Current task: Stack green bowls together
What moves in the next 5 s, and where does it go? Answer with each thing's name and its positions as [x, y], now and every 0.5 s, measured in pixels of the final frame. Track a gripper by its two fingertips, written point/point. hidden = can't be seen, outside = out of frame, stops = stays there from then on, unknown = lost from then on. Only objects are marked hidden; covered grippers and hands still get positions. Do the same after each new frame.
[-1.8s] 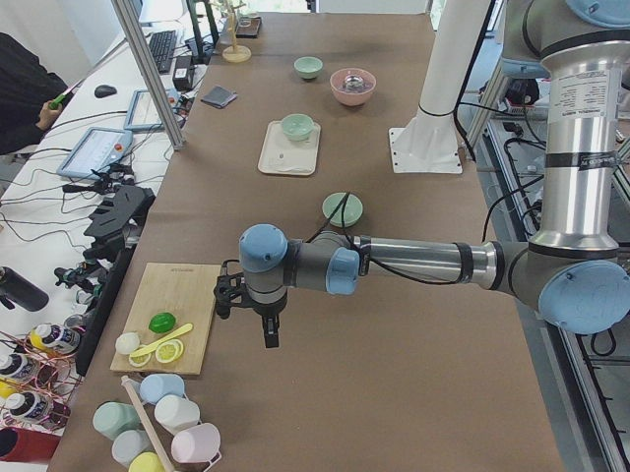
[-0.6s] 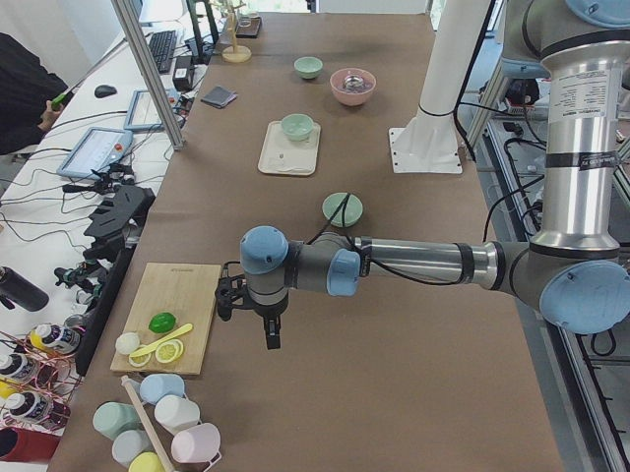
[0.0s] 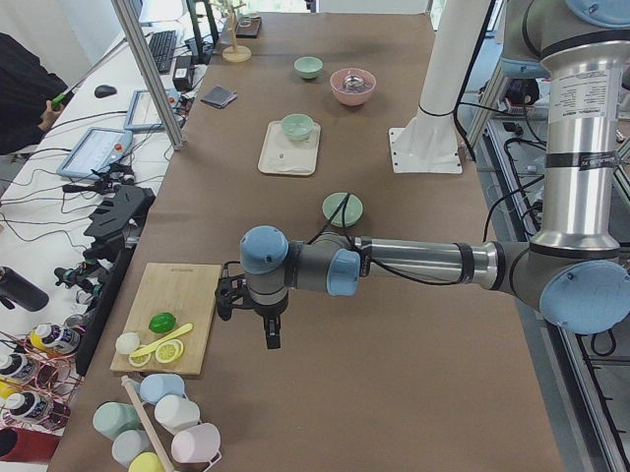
robot's left gripper: [274, 342]/[272, 307] [274, 342]/[272, 307] [275, 343]/[273, 308] [275, 344]/[273, 309] [275, 345]/[273, 310] [275, 344]/[272, 309] [275, 343]/[272, 309] [262, 321]/[263, 287] [253, 278]/[260, 247] [257, 243]/[267, 216] [289, 223]/[293, 197]
robot's right gripper: [309, 10]/[311, 3] [309, 10]/[311, 3] [309, 11]/[311, 3] [309, 11]/[311, 3] [308, 11]/[311, 3] [308, 11]/[311, 3] [308, 11]/[310, 3] [307, 10]/[309, 4] [303, 13]/[303, 7] [301, 24]/[299, 18] [301, 31]/[298, 25]

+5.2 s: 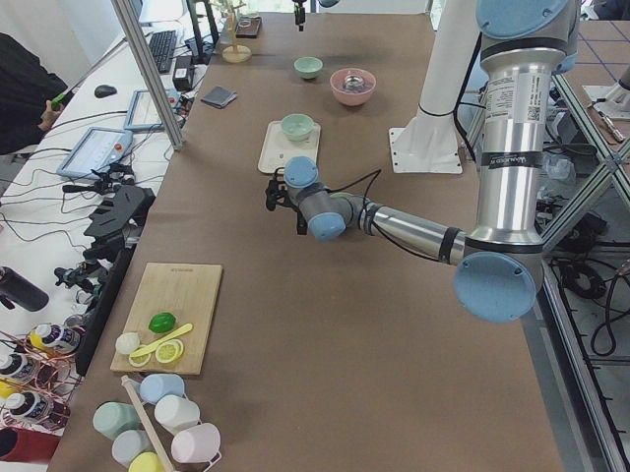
green bowl: [343, 209] [343, 209] [343, 209] [343, 205] [338, 177] [324, 151] [306, 131] [299, 125] [298, 124] hidden hidden
green bowl: [308, 68] [308, 68] [308, 68] [308, 68] [308, 68] [308, 68] [308, 68] [308, 67] [309, 65] [306, 60] [303, 52]
robot's left gripper: [302, 228]/[306, 203] [325, 232]/[328, 208] [335, 229]/[337, 210] [337, 219]/[337, 218] [338, 198]/[338, 197] [323, 159]/[323, 158] [317, 135]/[317, 134] [308, 126]/[308, 125] [306, 126]/[306, 126] [305, 127]/[305, 126] [296, 127]/[296, 126]
robot's right gripper: [301, 32]/[298, 26] [301, 33]/[298, 27] [301, 33]/[298, 27] [301, 33]/[298, 28] [298, 36]/[295, 31] [298, 47]/[294, 43] [304, 60]/[300, 56] [307, 67]/[304, 64] [305, 63]/[305, 63] [304, 58]/[303, 58] [300, 49]/[299, 49]

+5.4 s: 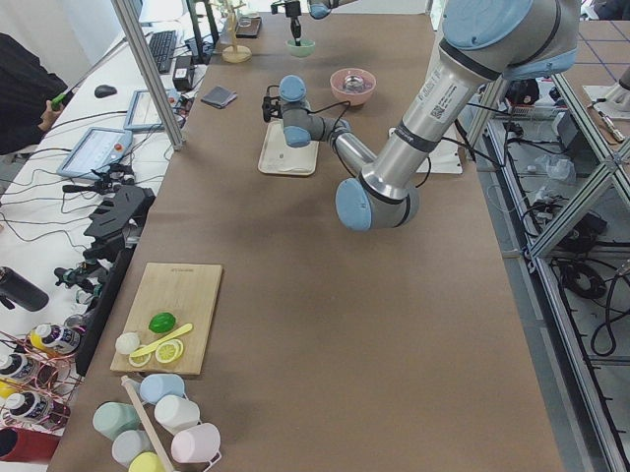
green bowl: [300, 47] [300, 47] [299, 46] [295, 46] [283, 44] [283, 62] [288, 79] [293, 94] [297, 107] [297, 112] [296, 118]
robot's left gripper: [293, 128]/[293, 127] [297, 127]/[297, 126] [296, 131]/[297, 127] [294, 137]/[294, 119] [280, 138]/[279, 116] [268, 151]/[266, 128] [267, 157]/[265, 133] stops
robot's right gripper: [299, 48]/[298, 48] [298, 48]/[298, 48] [297, 48]/[297, 48] [295, 47]/[295, 47] [282, 45]/[282, 45] [280, 62]/[280, 63] [288, 88]/[287, 88] [292, 100]/[291, 100] [292, 106]/[292, 106] [293, 109]/[292, 109] [292, 112]/[290, 111]

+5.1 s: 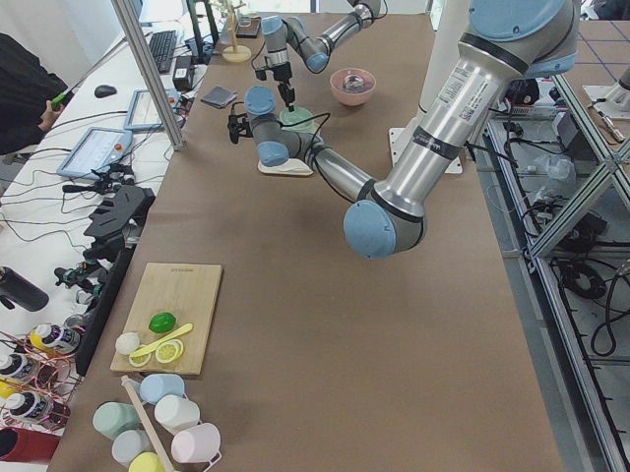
robot's left gripper: [266, 159]/[264, 135] [266, 159]/[264, 135] [256, 167]/[257, 143] [230, 212]/[234, 188] [212, 282]/[222, 255] [208, 324]/[218, 290] [222, 352]/[232, 315] [236, 365]/[244, 328] [241, 367]/[246, 329] [240, 338]/[243, 304] [241, 335]/[243, 300]
robot's right gripper: [291, 112]/[289, 111] [290, 112]/[285, 108] [280, 106]/[276, 100] [269, 84]/[266, 75] [273, 47]/[270, 39] [292, 17]/[290, 10] [304, 1]/outside [307, 4]/outside stops

